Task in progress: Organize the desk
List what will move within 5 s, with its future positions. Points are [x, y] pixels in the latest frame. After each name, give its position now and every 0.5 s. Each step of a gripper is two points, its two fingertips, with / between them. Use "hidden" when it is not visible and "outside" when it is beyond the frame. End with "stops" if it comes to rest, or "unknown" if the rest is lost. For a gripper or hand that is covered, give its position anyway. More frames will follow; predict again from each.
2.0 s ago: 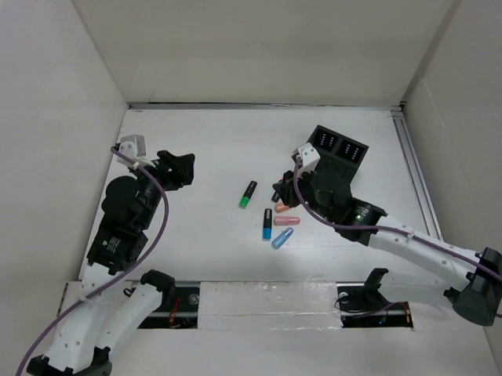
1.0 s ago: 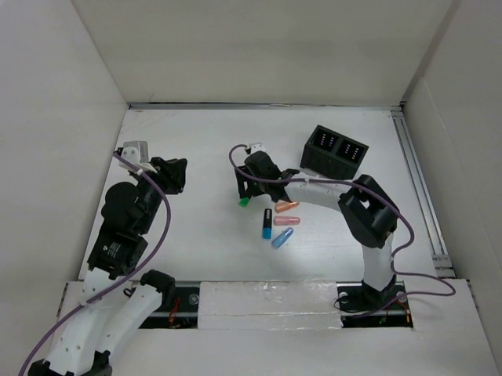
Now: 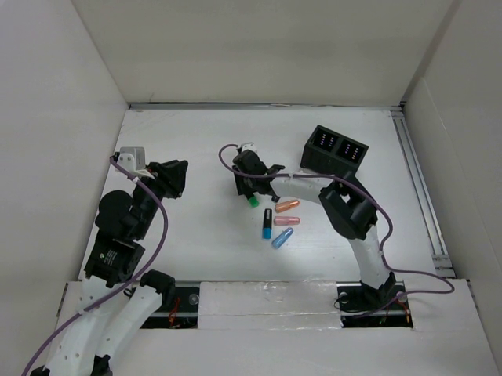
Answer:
black highlighter with green cap: [249, 194] [246, 194] [287, 134] hidden hidden hidden hidden hidden hidden hidden hidden
black highlighter with pink cap: [281, 189] [281, 189] [281, 189] [281, 189] [281, 189] [281, 189] [281, 189] [281, 189] [282, 188] [279, 183] [296, 145]
robot's right gripper: [240, 188]/[250, 186] [242, 188]/[247, 186] [282, 122]/[288, 122] [326, 111]/[332, 113] [334, 118]/[341, 119] [325, 121]/[339, 125] [299, 140]/[299, 140] [275, 182]/[291, 182] [271, 180]/[283, 180] [274, 179]/[279, 178] [298, 126]/[304, 127]

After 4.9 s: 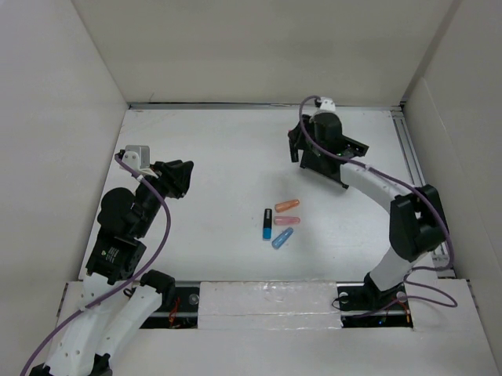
black highlighter with pink cap: [293, 146] [328, 129] hidden [324, 146] hidden hidden [319, 144] [319, 144] [319, 144] hidden [319, 144]
translucent orange tube: [287, 205] [287, 205] [287, 205] [287, 205] [287, 205] [285, 206] [285, 202] [282, 201] [285, 190] hidden hidden
robot's right gripper: [290, 134]/[296, 134] [331, 110]/[337, 113] [335, 118]/[341, 120] [328, 124]/[340, 128] [301, 146]/[301, 146] [278, 207]/[294, 205] [273, 200]/[293, 199] [274, 196]/[285, 195] [278, 188]/[284, 188] [350, 120]/[356, 123] [363, 130]/[368, 132]

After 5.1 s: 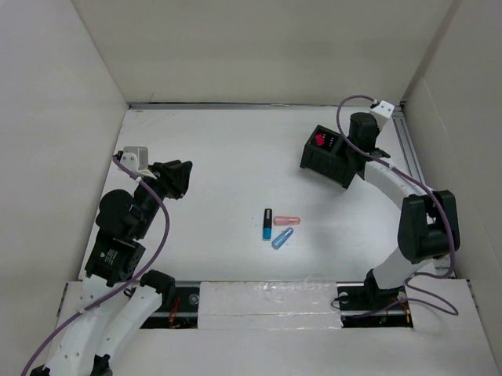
translucent blue tube: [282, 238] [282, 238] [282, 238] [282, 238] [282, 238] [280, 236] [282, 237] [285, 243] [288, 249] [283, 249] [279, 247]
robot's right gripper: [360, 131]/[366, 133] [353, 133]/[364, 137] [324, 144]/[324, 144] [281, 221]/[298, 218] [274, 238]/[289, 236] [274, 227]/[285, 226] [278, 227]/[290, 225] [285, 233]/[292, 232] [287, 241]/[303, 238] [284, 252]/[300, 249] [272, 248]/[286, 244]

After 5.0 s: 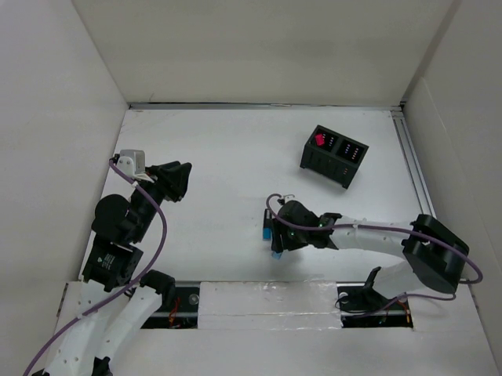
translucent blue tube: [279, 247] [276, 245] [279, 246] [285, 246] [298, 195] [356, 139] hidden hidden hidden hidden hidden
robot's right gripper: [272, 248]/[286, 244] [270, 235]/[279, 233] [276, 238]/[285, 235] [280, 239]/[284, 238] [292, 177]/[297, 177] [366, 125]/[370, 127] [370, 124]/[374, 126] [359, 129]/[369, 133] [324, 149]/[325, 149] [290, 216]/[307, 209] [280, 222]/[298, 211]

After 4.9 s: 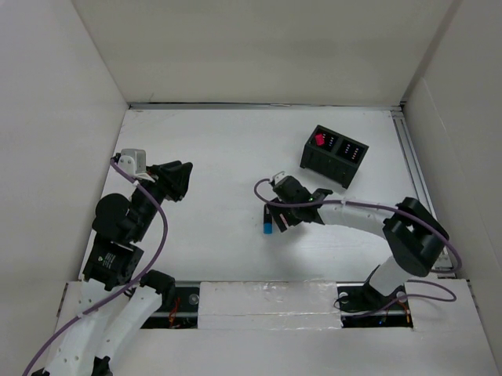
translucent pink tube: [283, 219] [285, 222] [286, 222] [288, 222] [296, 186] hidden hidden hidden hidden [349, 159] [349, 159]
robot's right gripper: [281, 224]/[299, 213] [278, 216]/[291, 207] [280, 210]/[287, 207] [284, 217]/[294, 213] [285, 203]/[291, 201] [352, 120]/[359, 123] [360, 128]/[367, 130] [351, 130]/[365, 136] [286, 174]/[290, 173] [262, 208]/[275, 204] [263, 206]/[268, 204]

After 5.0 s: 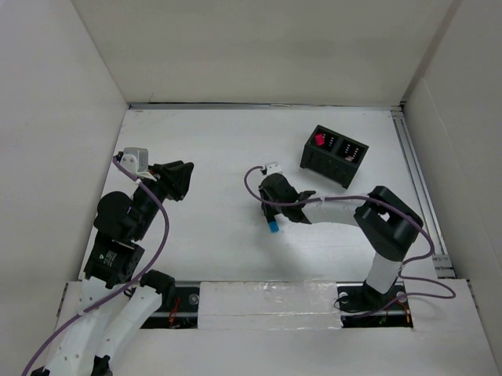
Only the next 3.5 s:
black highlighter with blue cap: [270, 218] [320, 149] [332, 133] [327, 134] hidden hidden [322, 144] [322, 144]
robot's left gripper: [183, 161]/[191, 162] [183, 161]/[192, 162] [182, 161]/[192, 162] [182, 160]/[192, 162] [180, 160]/[193, 162] [181, 160]/[202, 163] stops
robot's right gripper: [264, 205]/[269, 204] [314, 127]/[320, 127] [335, 118]/[341, 119] [331, 115]/[337, 116] [319, 124]/[338, 127] [301, 112]/[301, 112] [268, 198]/[271, 195] [265, 227]/[269, 223]

